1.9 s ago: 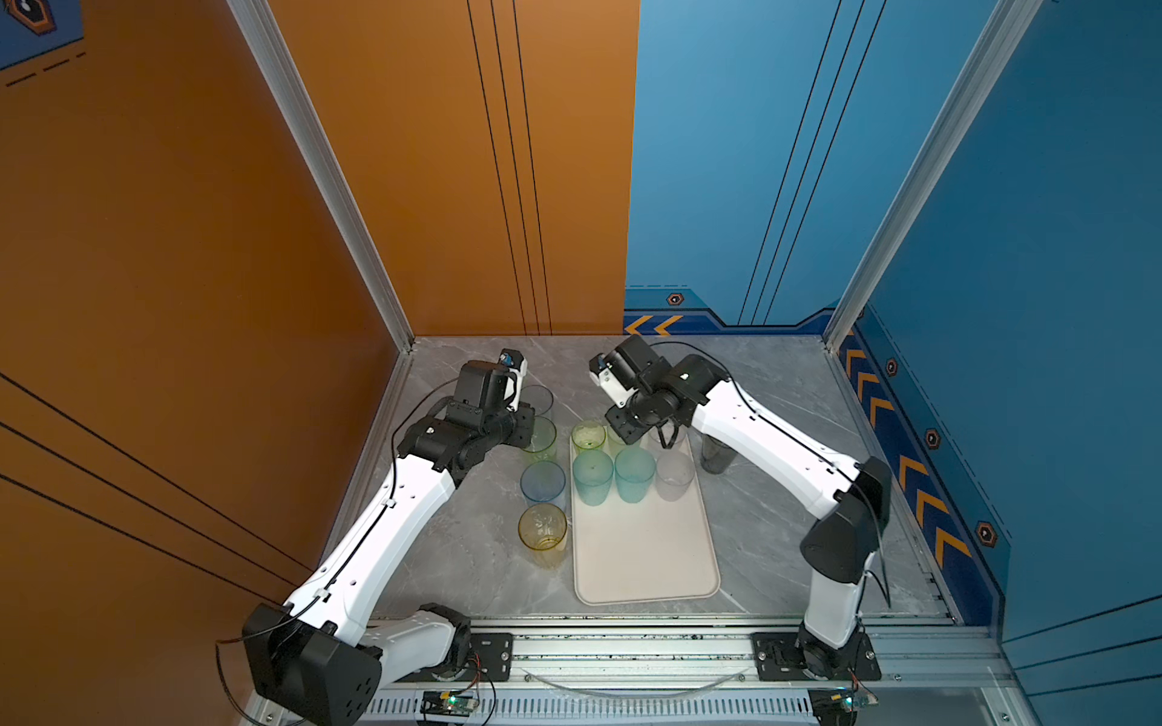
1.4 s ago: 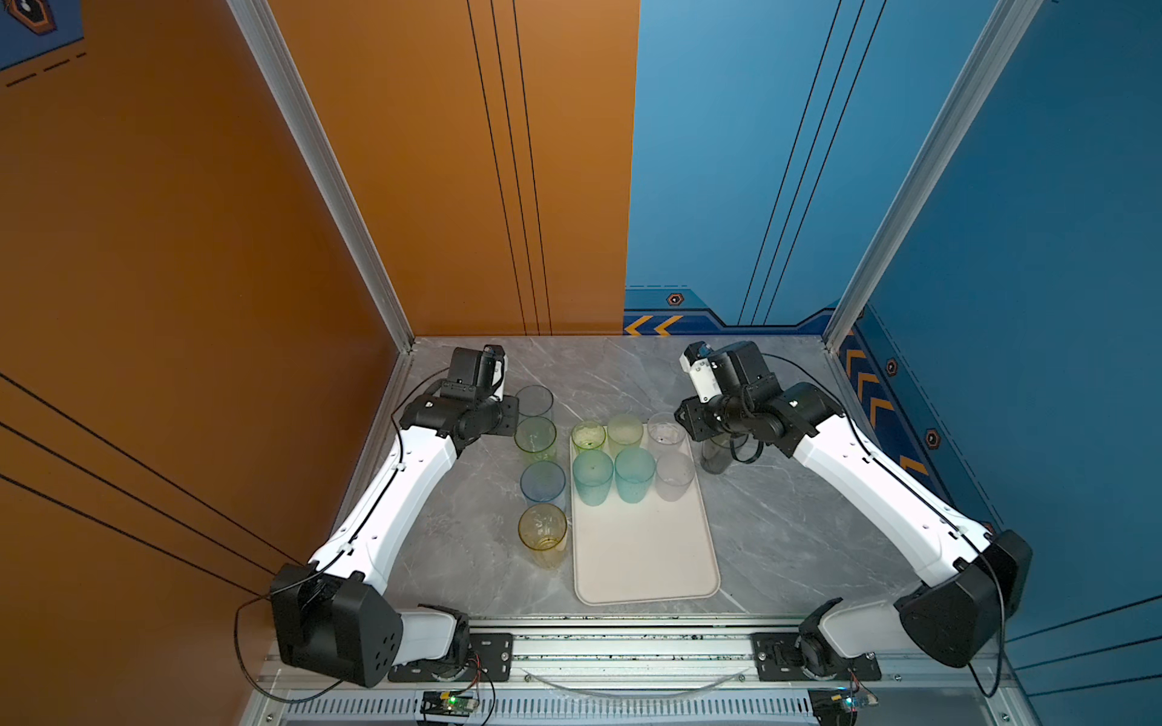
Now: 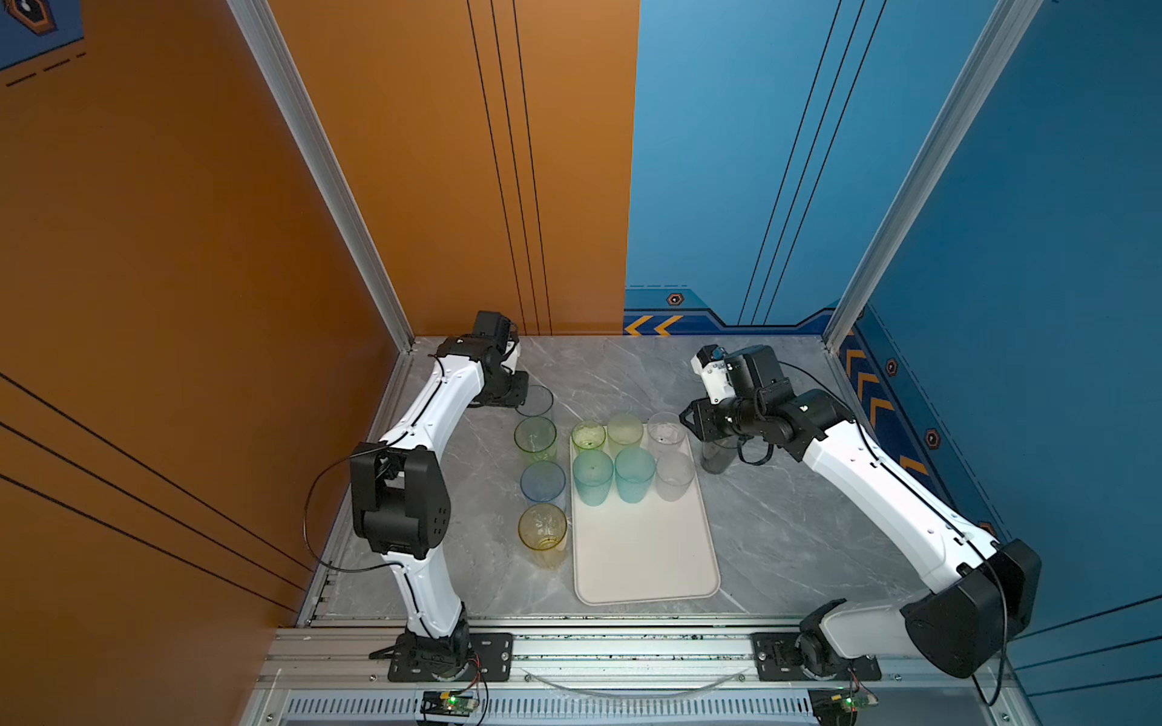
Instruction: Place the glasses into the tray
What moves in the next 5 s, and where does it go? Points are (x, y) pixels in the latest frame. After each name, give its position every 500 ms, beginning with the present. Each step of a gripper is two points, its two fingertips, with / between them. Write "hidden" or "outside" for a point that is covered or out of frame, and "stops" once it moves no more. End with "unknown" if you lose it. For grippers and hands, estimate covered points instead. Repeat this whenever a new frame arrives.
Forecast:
light blue glass: (536, 412) (535, 411) (534, 411) (549, 421) (585, 448) (622, 476) (644, 494) (643, 498) stops
robot's left gripper: (510, 399)/(519, 400) (515, 401)/(521, 402) (518, 400)/(519, 400) (513, 385)/(514, 385) (528, 347)/(528, 348) (601, 432)/(602, 433) (635, 481)/(636, 482) stops
robot's right gripper: (683, 418)/(697, 415) (683, 417)/(697, 414) (683, 417)/(697, 414) (682, 417)/(696, 414) (717, 414)/(732, 413) (743, 407)/(759, 408) (738, 408)/(754, 410) (731, 411)/(746, 413) (726, 414)/(741, 415) stops

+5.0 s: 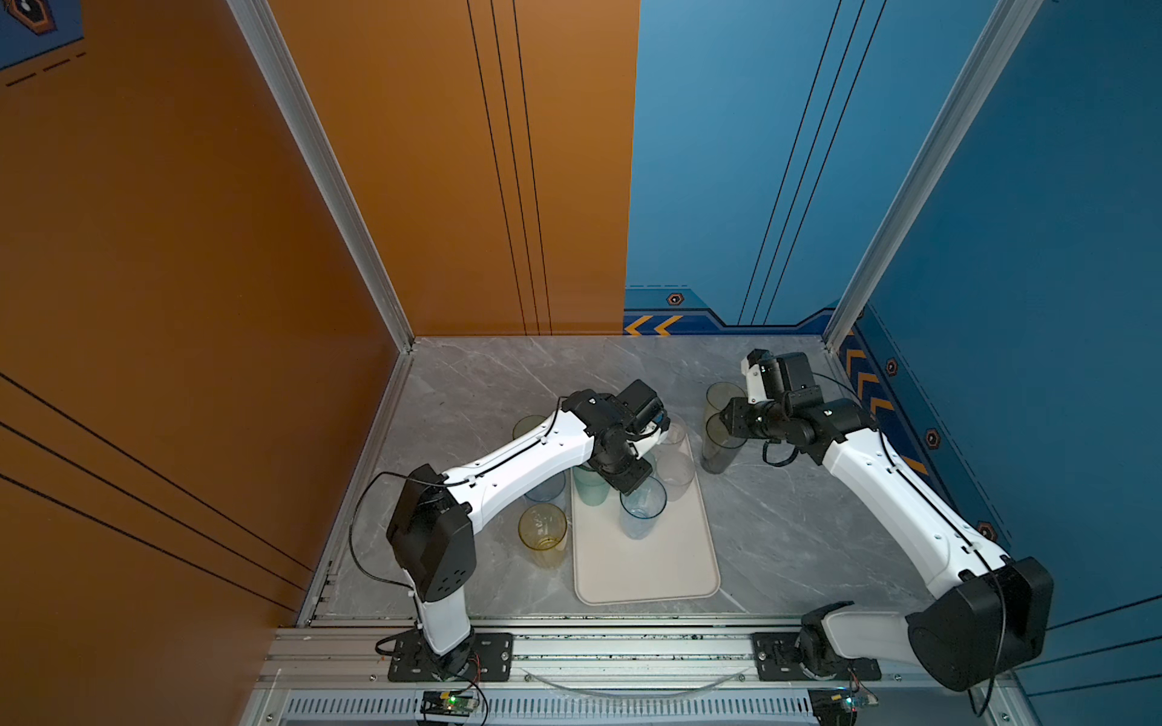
robot's left gripper: (629, 482)/(630, 482) (627, 480)/(630, 483) (627, 479)/(631, 484) (615, 462)/(620, 466) (581, 432)/(586, 435) (530, 410)/(536, 411) stops
robot's right gripper: (722, 416)/(737, 417) (722, 415)/(737, 416) (722, 413)/(737, 415) (722, 413)/(737, 415) (726, 414)/(742, 415) (749, 422)/(763, 423) (753, 430)/(763, 431) (748, 427)/(756, 427) (746, 428)/(753, 429) stops

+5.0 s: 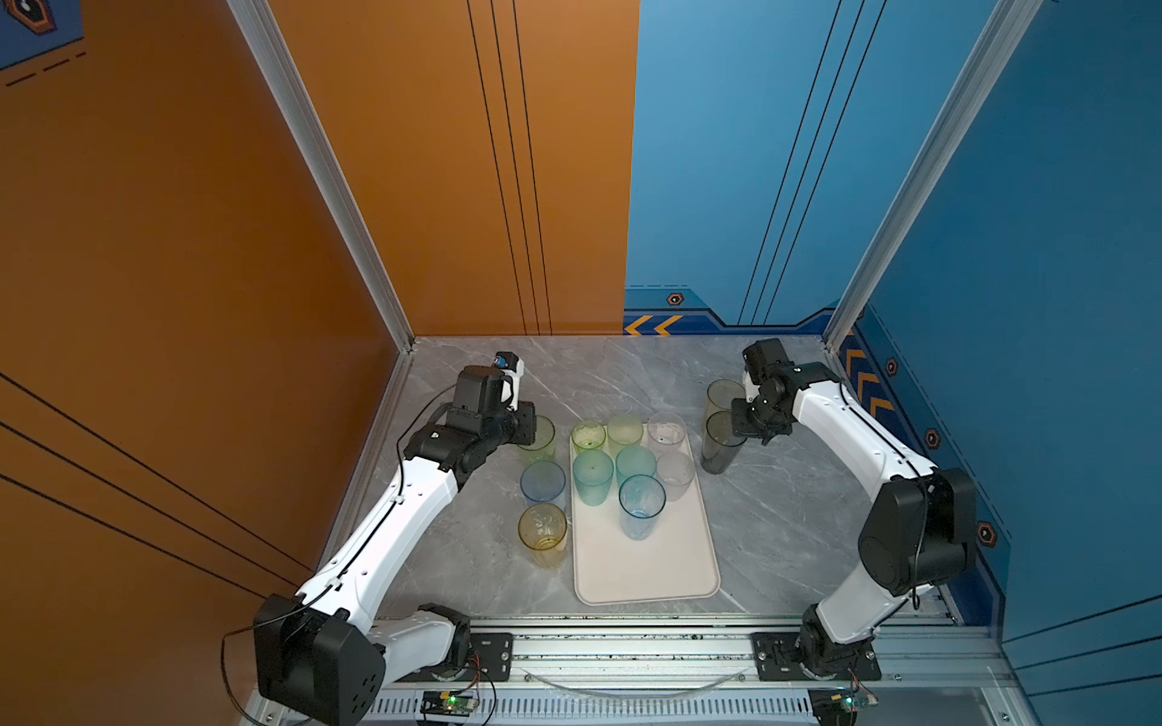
dark grey glass: (721, 443) (726, 446) (726, 459) (717, 497) (698, 504) (691, 500) stops
robot's left gripper: (528, 412)/(533, 412) (528, 414)/(533, 415) (523, 415)/(528, 415) (526, 417)/(531, 417) (526, 415)/(531, 416) (526, 417)/(531, 418) (526, 419)/(531, 419) (526, 420)/(530, 421) (524, 424)/(529, 424) (515, 432)/(520, 432) (512, 436)/(517, 437)
robot's right gripper: (745, 431)/(747, 431) (750, 434)/(751, 434) (751, 447)/(753, 447) (741, 482)/(742, 482) (720, 489)/(722, 488) (712, 486)/(714, 485) (710, 493)/(711, 493) (707, 495)/(713, 493) (704, 495)/(715, 492) (708, 477)/(725, 473) (723, 447)/(740, 445)

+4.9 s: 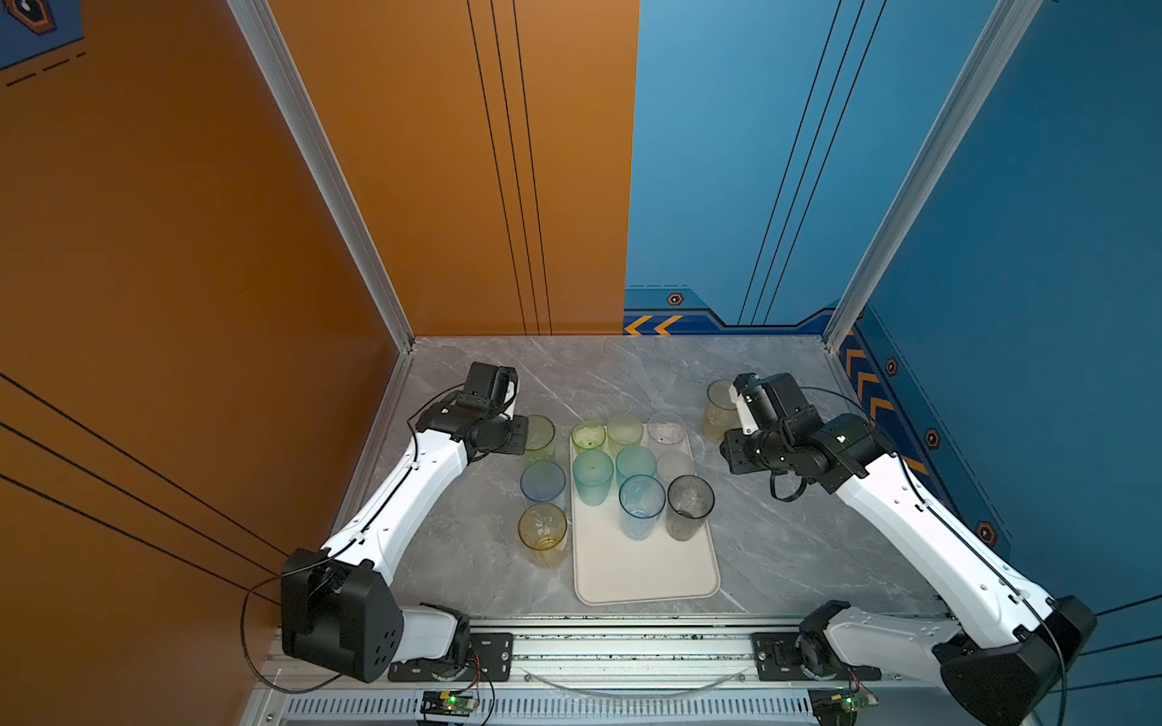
tall green glass: (537, 445) (537, 445) (537, 445) (537, 445) (534, 441) (530, 437) (520, 413) (543, 421) (577, 467) (589, 481) (593, 500)
robot's left gripper: (511, 435)/(516, 436) (513, 435)/(519, 436) (513, 432)/(519, 433) (512, 434)/(517, 434) (515, 434)/(516, 434) (511, 433)/(512, 433) (496, 404)/(497, 405) (525, 411)/(526, 411) (558, 453)/(559, 454) (571, 464)/(572, 464) (575, 482)/(575, 483)

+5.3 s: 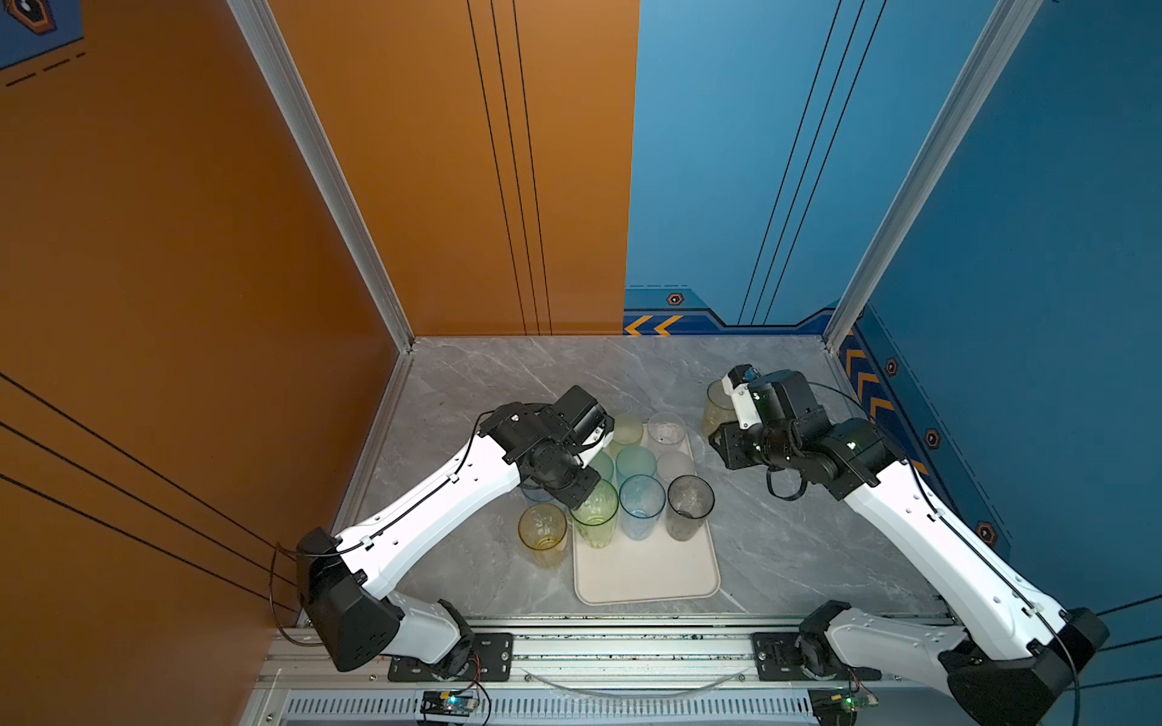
robot's left gripper: (579, 490)/(580, 491) (581, 488)/(581, 489) (581, 487)/(582, 487) (580, 486)/(581, 486) (578, 488)/(579, 488) (578, 484)/(582, 487) (578, 479)/(582, 482) (564, 442)/(569, 444) (523, 410)/(528, 411) stops
robot's right gripper: (712, 440)/(727, 437) (711, 440)/(726, 438) (710, 441)/(725, 439) (708, 441)/(723, 439) (706, 440)/(721, 437) (705, 437)/(721, 435) (704, 436)/(720, 433) (704, 436)/(720, 434) (722, 424)/(738, 423) (756, 403)/(770, 405) (747, 390)/(757, 391)

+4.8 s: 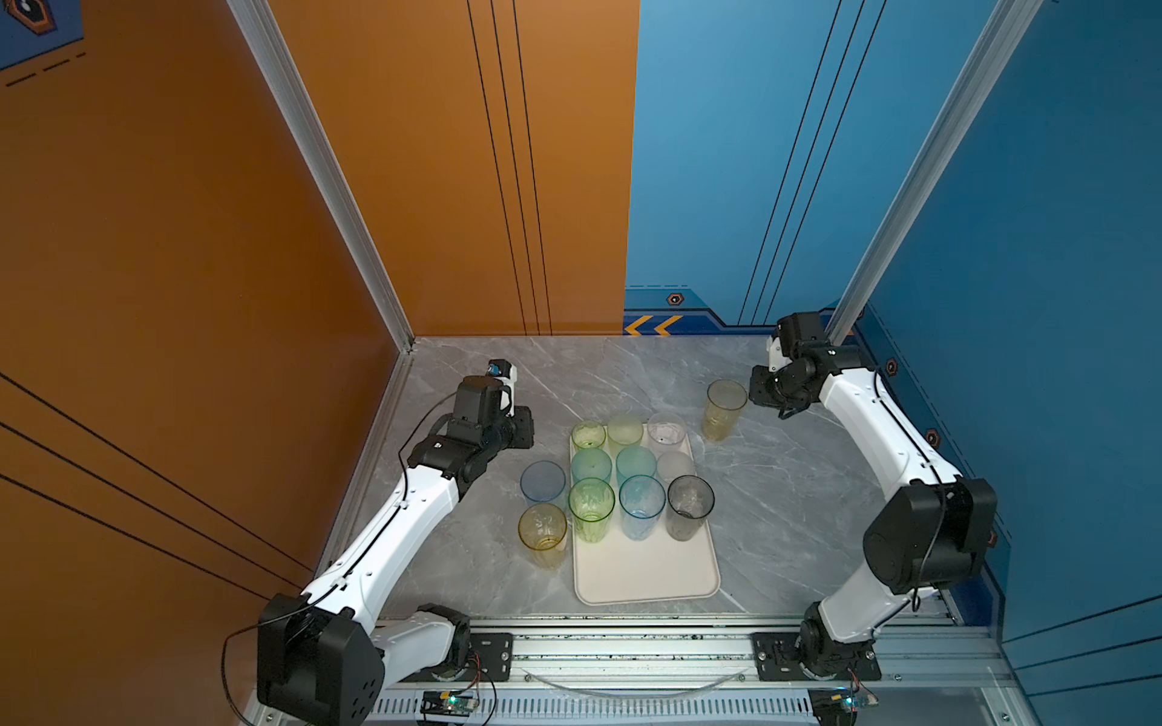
amber glass: (723, 410) (723, 410) (723, 410) (722, 410) (721, 409) (719, 410) (726, 405) (705, 423) (680, 478) (655, 533) (645, 546)
robot's right gripper: (752, 395)/(763, 397) (747, 389)/(754, 390) (748, 395)/(754, 396) (745, 394)/(752, 395) (743, 395)/(747, 395) (742, 397)/(743, 397) (760, 386)/(761, 386) (729, 415)/(730, 414) (690, 499)/(691, 498) (669, 520)/(670, 519) (661, 525)/(662, 524)

